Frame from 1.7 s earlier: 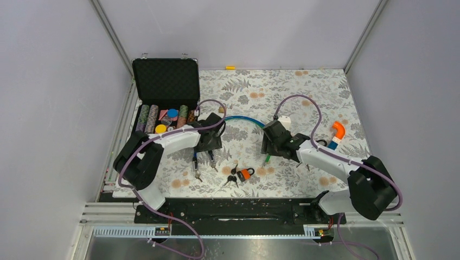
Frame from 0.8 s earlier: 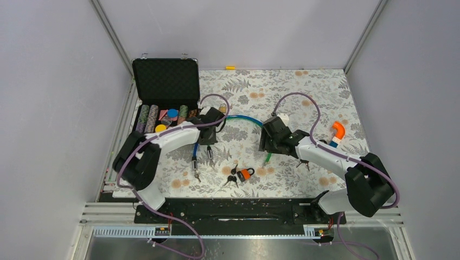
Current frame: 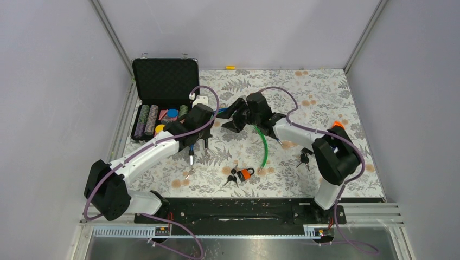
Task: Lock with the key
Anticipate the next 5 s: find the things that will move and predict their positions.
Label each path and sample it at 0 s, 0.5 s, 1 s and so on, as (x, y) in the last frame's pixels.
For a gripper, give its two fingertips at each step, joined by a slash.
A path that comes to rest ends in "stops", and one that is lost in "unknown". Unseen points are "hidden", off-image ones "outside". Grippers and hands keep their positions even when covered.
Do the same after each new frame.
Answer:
green cable lock: (238, 134) (238, 134) (238, 134) (239, 136) (241, 138) (241, 138) (242, 136) (242, 136) (239, 135) (239, 121) (243, 103)
small silver key of green lock: (207, 154) (206, 154) (205, 155) (210, 159) (212, 162) (212, 161) (213, 156) (210, 153) (205, 154) (205, 148) (208, 137)
robot's left gripper: (206, 130)/(207, 130) (206, 130)/(208, 130) (206, 131)/(207, 131) (205, 132)/(208, 132) (207, 135)/(215, 135) (212, 139)/(213, 139) (217, 134)/(219, 134) (222, 129)/(223, 128) (215, 127)/(216, 127) (217, 114)/(218, 114) (216, 97)/(217, 97)
robot's right gripper: (217, 116)/(222, 125) (209, 112)/(213, 121) (209, 119)/(212, 125) (210, 122)/(210, 122) (212, 126)/(213, 127) (211, 123)/(214, 129) (234, 124)/(240, 133) (256, 131)/(266, 138) (264, 134)/(276, 138) (264, 141)/(277, 144) (257, 130)/(265, 132)

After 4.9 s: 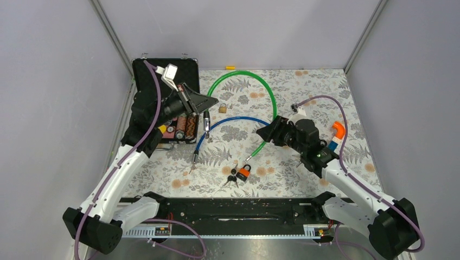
green cable lock: (243, 105) (241, 94) (241, 88) (238, 80) (231, 78) (225, 80) (218, 83) (210, 88) (203, 94) (201, 98) (201, 100)
small silver key of green lock: (208, 138) (208, 132) (212, 131) (221, 132) (224, 133) (223, 138) (222, 138) (222, 138) (224, 140) hidden hidden
robot's left gripper: (217, 99)/(217, 99) (213, 88)/(213, 88) (215, 90)/(216, 90) (226, 97)/(226, 96) (229, 100)/(230, 99) (230, 106)/(231, 105) (229, 106)/(230, 105) (223, 109)/(224, 108) (217, 115)/(218, 114) (213, 118)/(214, 117) (212, 116)/(212, 115)
robot's right gripper: (258, 131)/(267, 133) (258, 129)/(263, 130) (258, 122)/(258, 122) (240, 105)/(242, 104) (232, 97)/(234, 96) (226, 100)/(227, 99) (221, 103)/(222, 102) (213, 110)/(214, 108) (213, 114)/(215, 113) (217, 119)/(219, 118) (212, 117)/(213, 115)

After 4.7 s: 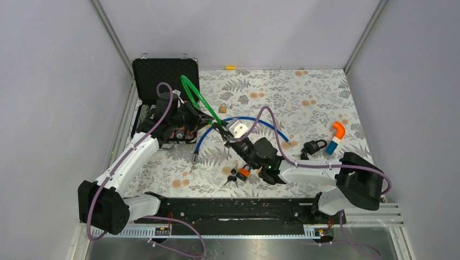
green cable lock: (201, 102) (201, 98) (205, 93) (208, 89) (209, 88) (209, 87) (209, 86) (209, 85) (212, 83) (242, 78) (257, 85)
small silver key of green lock: hidden hidden hidden (229, 129) (229, 130) (230, 128) (232, 125) (236, 125) (249, 116) (266, 95) (267, 91)
robot's left gripper: (213, 120)/(214, 118) (211, 117)/(212, 115) (214, 115)/(215, 114) (215, 112)/(215, 110) (215, 110)/(216, 109) (215, 110)/(215, 109) (214, 111)/(214, 109) (214, 110)/(215, 109) (204, 107)/(204, 106) (240, 94)/(241, 93) (254, 101)/(255, 100)
robot's right gripper: (216, 121)/(217, 120) (213, 117)/(214, 115) (211, 131)/(222, 120) (222, 128)/(238, 117) (225, 131)/(233, 127) (229, 128)/(229, 128) (231, 124)/(231, 124) (235, 125)/(235, 125) (249, 121)/(249, 121) (269, 97)/(269, 97) (266, 90)/(266, 90)

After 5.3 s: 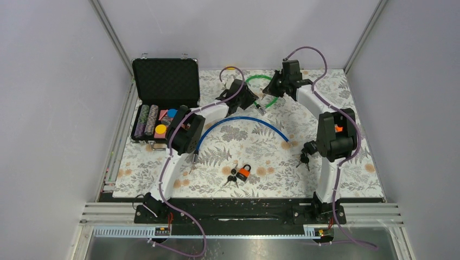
blue cable lock: (238, 133) (238, 133) (238, 133) (238, 133) (238, 133) (237, 133) (236, 132) (236, 131) (237, 131) (240, 127) (244, 121)
robot's left gripper: (252, 101)/(257, 97) (247, 104)/(254, 98) (224, 95)/(240, 90) (194, 138)/(211, 135) (189, 146)/(203, 143) (197, 149)/(199, 148) (198, 146)/(199, 146) (200, 142)/(201, 142) (201, 143)/(202, 143) (200, 134)/(212, 134) (210, 128)/(216, 128)
robot's right gripper: (265, 92)/(265, 92) (267, 98)/(268, 98) (268, 109)/(280, 112) (243, 125)/(255, 123) (245, 126)/(257, 125) (246, 128)/(258, 127) (230, 127)/(241, 130) (206, 126)/(215, 133) (204, 126)/(204, 126) (211, 114)/(212, 115) (221, 108)/(222, 110)

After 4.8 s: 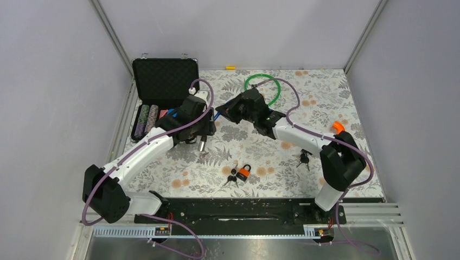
blue cable lock: (241, 122) (251, 119) (247, 114) (242, 109) (235, 95) (231, 88) (222, 83) (220, 81) (216, 79) (221, 80) (230, 78)
robot's left gripper: (207, 128)/(215, 129) (212, 126)/(224, 129) (221, 128)/(222, 128) (213, 118)/(215, 118) (208, 97)/(210, 97) (202, 87)/(204, 88) (192, 84)/(194, 84) (189, 81)/(191, 82) (187, 81)/(189, 81) (189, 81)/(191, 81) (200, 84)/(202, 84)
robot's right gripper: (218, 109)/(219, 110) (229, 107)/(230, 108) (231, 107)/(232, 108) (229, 97)/(240, 105) (253, 97)/(269, 97) (255, 110)/(268, 107) (258, 117)/(269, 117) (257, 115)/(268, 115) (254, 115)/(266, 115) (249, 117)/(258, 116) (249, 114)/(250, 114)

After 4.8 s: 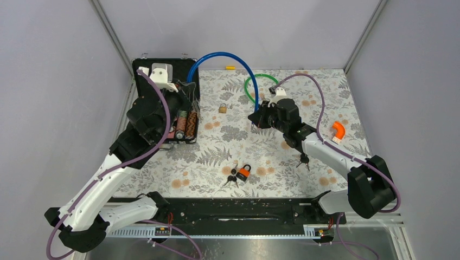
blue cable lock: (224, 80) (238, 77) (248, 77) (250, 77) (248, 78) (247, 78) (246, 78) (244, 78) (239, 83) (234, 90) (230, 98)
robot's left gripper: (192, 82)/(194, 82) (219, 95)/(221, 95) (240, 98)/(241, 98) (247, 102)/(248, 101) (245, 100)/(245, 99) (245, 97)/(245, 96) (244, 100)/(244, 99) (244, 100)/(244, 99) (244, 102)/(244, 101) (244, 106)/(244, 104) (242, 111)/(242, 110)
robot's right gripper: (251, 116)/(251, 116) (247, 105)/(248, 105) (245, 104)/(246, 103) (249, 97)/(250, 96) (247, 100)/(249, 99) (243, 104)/(244, 103) (248, 101)/(250, 100) (245, 100)/(246, 99) (242, 102)/(243, 101) (237, 108)/(238, 107) (235, 117)/(236, 116)

